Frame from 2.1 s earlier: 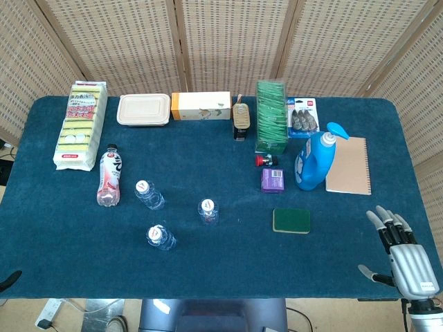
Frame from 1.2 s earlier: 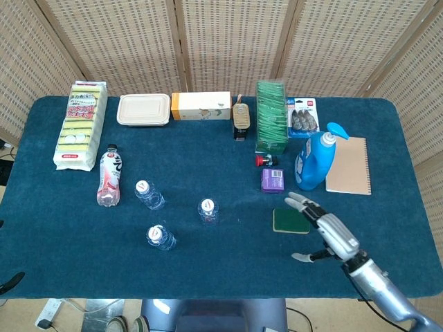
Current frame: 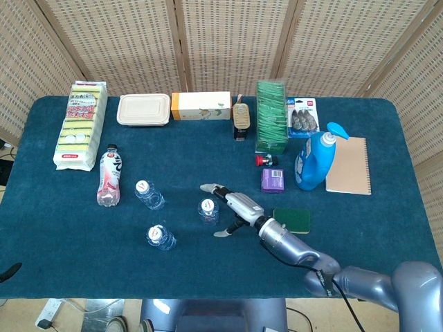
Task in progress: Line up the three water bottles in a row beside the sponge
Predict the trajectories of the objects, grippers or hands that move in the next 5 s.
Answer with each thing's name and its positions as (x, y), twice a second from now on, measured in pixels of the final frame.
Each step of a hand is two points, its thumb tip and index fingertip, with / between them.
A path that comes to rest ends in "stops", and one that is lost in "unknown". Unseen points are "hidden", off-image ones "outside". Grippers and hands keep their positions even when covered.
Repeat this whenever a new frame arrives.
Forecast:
clear water bottle: (208, 212) (216, 215) (239, 211) (255, 213) (265, 211) (271, 209) stops
left robot hand: (21, 264)/(0, 213) (24, 264)/(1, 212) (22, 267)/(0, 215) (21, 269)/(0, 217) (20, 270)/(0, 219) (19, 271)/(0, 221) (31, 274)/(20, 222) (57, 277)/(56, 222) (93, 273)/(98, 219) (131, 267)/(138, 214) (157, 259)/(164, 213)
right robot hand: (214, 234)/(201, 187) (215, 227)/(212, 206) (239, 223)/(236, 202) (257, 224)/(253, 204) (267, 224)/(260, 198) (284, 224)/(273, 186) (325, 242)/(322, 193) (353, 266)/(358, 212) (360, 275)/(367, 220) (361, 276)/(369, 220) (362, 277)/(371, 221)

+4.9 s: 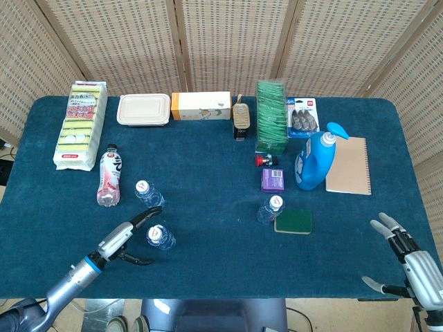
clear water bottle: (161, 237) (162, 234) (173, 229) (194, 218) (223, 210) (234, 209) stops
left robot hand: (154, 261)/(162, 211) (165, 248)/(172, 223) (178, 242)/(183, 223) (199, 230)/(205, 211) (226, 223)/(232, 203) (237, 221)/(242, 200) (237, 224)/(244, 194) (229, 222)/(238, 175) (210, 215)/(219, 159) (158, 200)/(155, 143) (132, 205)/(121, 156)
right robot hand: (362, 277)/(370, 221) (364, 277)/(373, 221) (365, 277)/(375, 220) (366, 276)/(377, 219) (371, 271)/(383, 215) (372, 268)/(385, 212) (372, 269)/(385, 213) (372, 270)/(384, 214) (371, 273)/(383, 217) (367, 276)/(375, 220) (364, 278)/(371, 221)

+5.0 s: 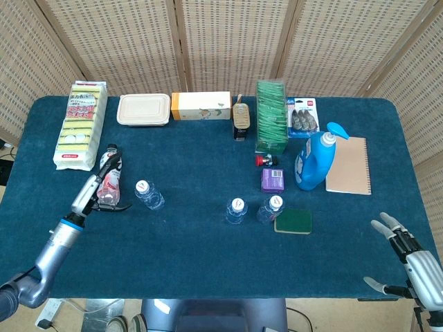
clear water bottle: (150, 195) (150, 195) (151, 196) (165, 203) (187, 211) (196, 212) (196, 213) (191, 214) (184, 214) stops
left robot hand: (132, 205)/(121, 156) (151, 209)/(143, 164) (161, 200)/(165, 173) (175, 210)/(176, 197) (197, 219)/(199, 204) (205, 220)/(209, 203) (206, 222)/(214, 198) (201, 222)/(208, 188) (196, 222)/(201, 182) (190, 223)/(192, 180) (166, 225)/(165, 176)
right robot hand: (364, 278)/(371, 221) (363, 278)/(370, 221) (365, 277)/(372, 221) (363, 275)/(370, 219) (367, 264)/(379, 211) (373, 253)/(394, 202) (373, 255)/(393, 204) (372, 257)/(391, 205) (370, 259)/(390, 206) (371, 261)/(389, 208) (369, 264)/(387, 211)

